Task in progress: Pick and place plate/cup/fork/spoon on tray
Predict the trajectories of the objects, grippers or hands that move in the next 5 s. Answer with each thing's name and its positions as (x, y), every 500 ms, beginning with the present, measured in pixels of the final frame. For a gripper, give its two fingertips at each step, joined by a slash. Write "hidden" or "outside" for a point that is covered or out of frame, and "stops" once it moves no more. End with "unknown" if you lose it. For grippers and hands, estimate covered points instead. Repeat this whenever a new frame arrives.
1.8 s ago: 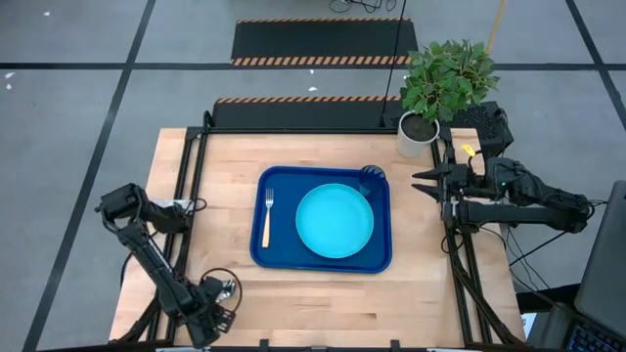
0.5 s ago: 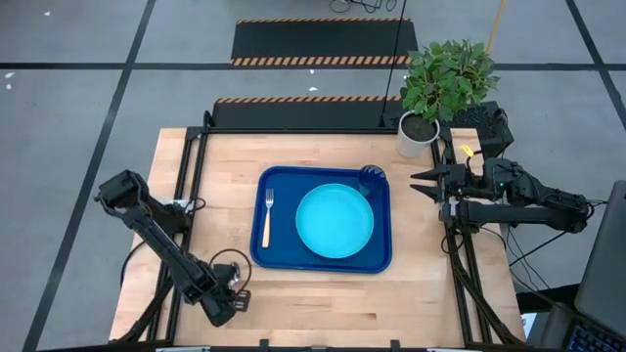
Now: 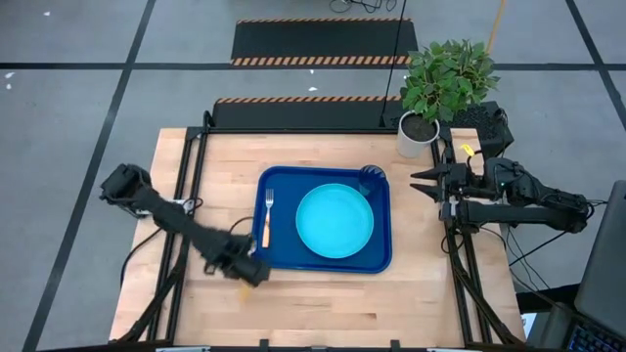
spoon with wooden handle: (246, 273) (266, 229) (275, 223) (280, 219) (282, 218) (283, 217) stops
robot's left gripper: (244, 276)/(247, 276) (264, 236)/(267, 236) (275, 228)/(278, 228) (278, 225)/(281, 225) (280, 226)/(283, 226) (281, 225)/(284, 225) (278, 225)/(286, 225) (282, 229)/(288, 229) (282, 230)/(288, 230) (283, 215)/(289, 216) (284, 168)/(289, 172)

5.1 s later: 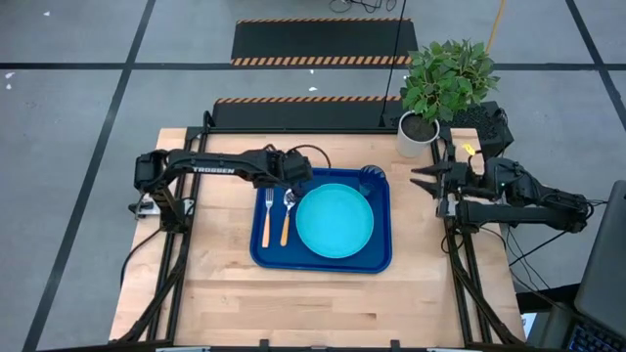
robot's left gripper: (286, 167)/(290, 172) (271, 182)/(272, 188) (283, 201)/(283, 207) (283, 211)/(283, 217) (289, 211)/(289, 217) (293, 212)/(292, 218) (294, 206)/(293, 212) (298, 194)/(297, 200) (299, 192)/(299, 198) (295, 194)/(295, 200) (292, 207)/(292, 212)
robot's right gripper: (411, 180)/(412, 172) (420, 151)/(424, 145) (411, 148)/(416, 142) (401, 147)/(405, 141) stops

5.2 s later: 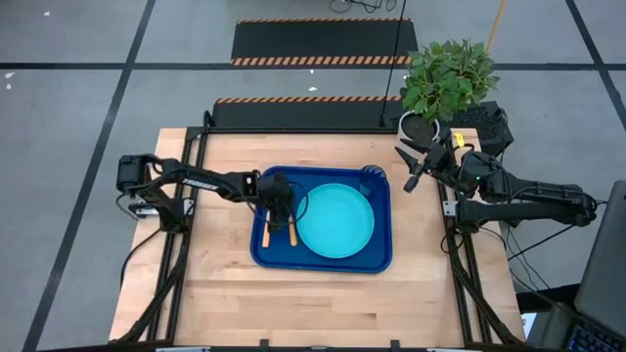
spoon with wooden handle: (291, 217) (291, 217) (291, 217) (291, 217) (291, 217) (291, 217) (290, 219) (289, 222) (288, 225) (284, 225) (281, 226)
robot's left gripper: (292, 210)/(292, 211) (294, 215)/(294, 216) (295, 220)/(295, 220) (290, 220)/(290, 220) (291, 223)/(291, 223) (292, 226)/(292, 226) (295, 227)/(295, 227) (294, 229)/(294, 229) (292, 235)/(292, 235) stops

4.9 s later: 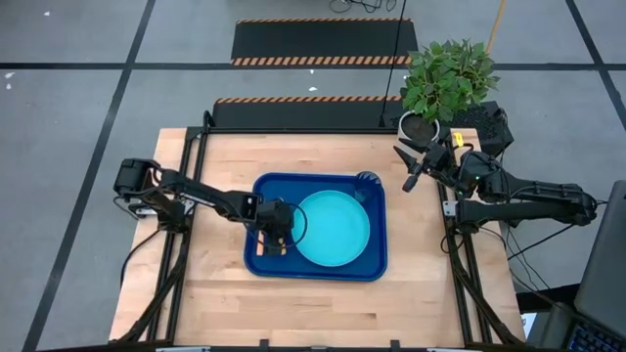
robot's left gripper: (288, 234)/(288, 235) (285, 241)/(285, 241) (283, 243)/(283, 243) (287, 239)/(287, 239) (292, 206)/(292, 206) (288, 196)/(289, 197) (274, 201)/(275, 202) (261, 187)/(261, 188) (261, 189)/(261, 190) stops
robot's right gripper: (396, 146)/(400, 139) (396, 146)/(400, 139) (396, 145)/(400, 139) (396, 145)/(400, 139) (382, 171)/(385, 164) (381, 204)/(382, 197) (379, 235)/(379, 229) (378, 232)/(378, 232) (370, 233)/(370, 233) stops

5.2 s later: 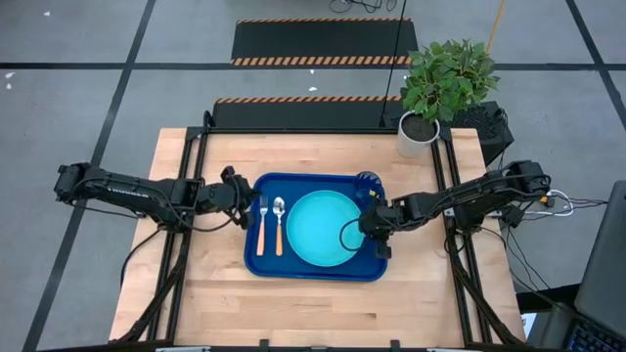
robot's left gripper: (262, 192)/(263, 193) (262, 192)/(263, 193) (263, 192)/(264, 193) (262, 192)/(263, 194) (263, 195)/(263, 197) (266, 193)/(266, 194) (267, 201)/(267, 202) (267, 207)/(267, 208) (267, 207)/(267, 208) (266, 208)/(267, 209) (266, 212)/(266, 214)
robot's right gripper: (364, 234)/(364, 234) (366, 234)/(366, 234) (363, 234)/(363, 234) (377, 232)/(377, 232) (387, 249)/(387, 249) (382, 277)/(382, 277) (369, 287)/(369, 287) (368, 285)/(368, 285) (371, 282)/(371, 282) (371, 280)/(371, 280) (370, 242)/(370, 242)

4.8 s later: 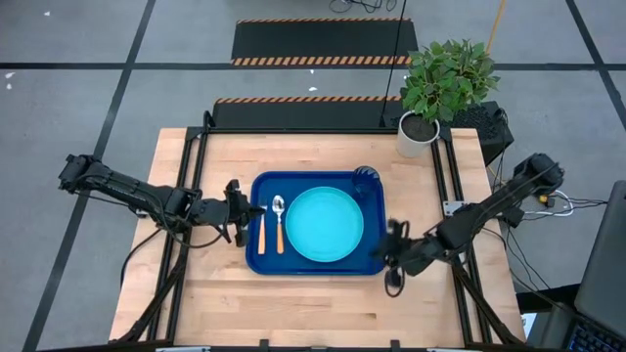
robot's left gripper: (266, 211)/(266, 212) (263, 211)/(263, 213) (240, 196)/(240, 198) (243, 204)/(243, 204) (248, 203)/(248, 203) stops
robot's right gripper: (368, 261)/(368, 261) (368, 234)/(368, 233) (397, 218)/(397, 218) (399, 217)/(399, 217) (397, 218)/(397, 218) (395, 219)/(395, 219) (395, 212)/(395, 212) stops

